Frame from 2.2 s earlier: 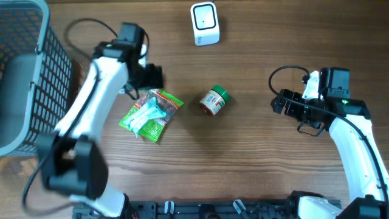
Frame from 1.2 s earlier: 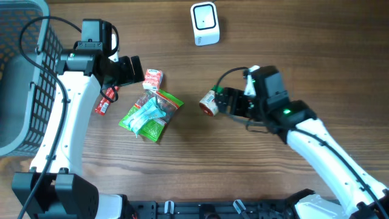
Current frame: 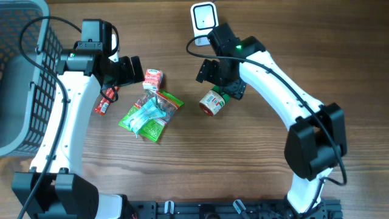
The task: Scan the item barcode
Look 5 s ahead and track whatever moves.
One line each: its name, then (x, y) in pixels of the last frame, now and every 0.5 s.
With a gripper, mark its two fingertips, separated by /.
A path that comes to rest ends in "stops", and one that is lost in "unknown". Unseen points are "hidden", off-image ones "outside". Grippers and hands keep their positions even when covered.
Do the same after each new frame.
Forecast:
small jar with green lid: (214, 100) (214, 101) (215, 102) (217, 105) (217, 107) stops
robot's right gripper: (202, 81)/(228, 94) (202, 86)/(226, 100) (205, 98)/(224, 106) (207, 106)/(227, 109) (208, 120)/(228, 119) (204, 120)/(228, 116) (206, 114)/(232, 107) (194, 97)/(221, 90) (197, 100)/(222, 94) (196, 99)/(221, 92) (199, 104)/(223, 98)

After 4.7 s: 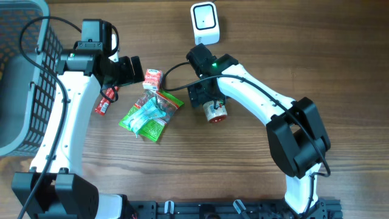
small jar with green lid: (214, 108) (216, 110) (220, 115) (221, 117) (221, 117) (221, 117) (221, 117) (222, 119) (224, 126) (225, 129) (226, 126)
robot's right gripper: (196, 101)/(221, 94) (201, 105)/(222, 99) (208, 114)/(229, 109) (203, 109)/(225, 102) (202, 109)/(223, 99) (208, 114)/(227, 105) (206, 112)/(226, 102) (206, 109)/(224, 100) (209, 109)/(223, 101) (210, 103)/(239, 97) (205, 110)/(228, 98)

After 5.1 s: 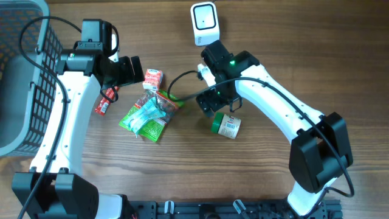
small jar with green lid: (226, 125) (226, 126) (226, 127) (226, 127) (226, 127) (225, 126) (219, 118) (216, 112) stops
robot's right gripper: (204, 112)/(226, 97) (201, 123)/(218, 102) (203, 132)/(218, 109) (208, 133)/(219, 114) (209, 131)/(220, 113) (209, 129)/(220, 114) (201, 119)/(215, 108) (197, 107)/(220, 98) (204, 87)/(229, 81) (202, 87)/(229, 82) (202, 101)/(227, 94)

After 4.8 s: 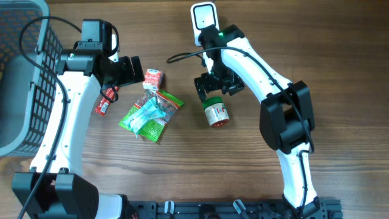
small jar with green lid: (216, 111) (216, 111) (216, 112) (217, 112) (217, 110) (215, 97) (211, 97) (212, 100) (216, 104) (220, 105) (223, 108)
robot's right gripper: (203, 101)/(229, 95) (202, 106)/(224, 99) (203, 109)/(223, 101) (206, 111)/(223, 104) (206, 110)/(223, 104) (203, 90)/(222, 85) (199, 87)/(221, 82) (196, 88)/(218, 83) (209, 94)/(230, 91) (209, 103)/(228, 99) (212, 104)/(230, 100)

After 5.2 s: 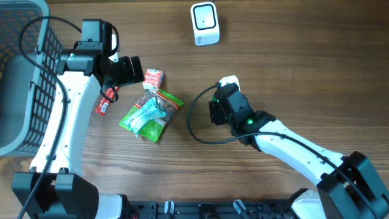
robot's right gripper: (212, 105)/(231, 101) (211, 109)/(237, 104) (212, 93)/(244, 91) (222, 92)/(251, 98) (212, 105)/(238, 113) (210, 111)/(235, 120) (209, 113)/(232, 121) (210, 113)/(231, 121) (213, 115)/(234, 116) (210, 116)/(235, 114) (210, 118)/(234, 116)

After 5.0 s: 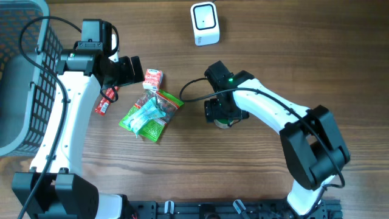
small jar with green lid: (224, 115) (224, 115) (224, 115) (224, 101) (225, 70) (213, 31) (200, 12) (200, 6) (205, 6) hidden hidden
robot's right gripper: (210, 118)/(234, 116) (210, 118)/(234, 115) (214, 118)/(231, 116) (214, 109)/(232, 107) (208, 66)/(230, 61) (197, 33)/(220, 27) (179, 5)/outside (191, 1)/outside (197, 4)/outside outside outside

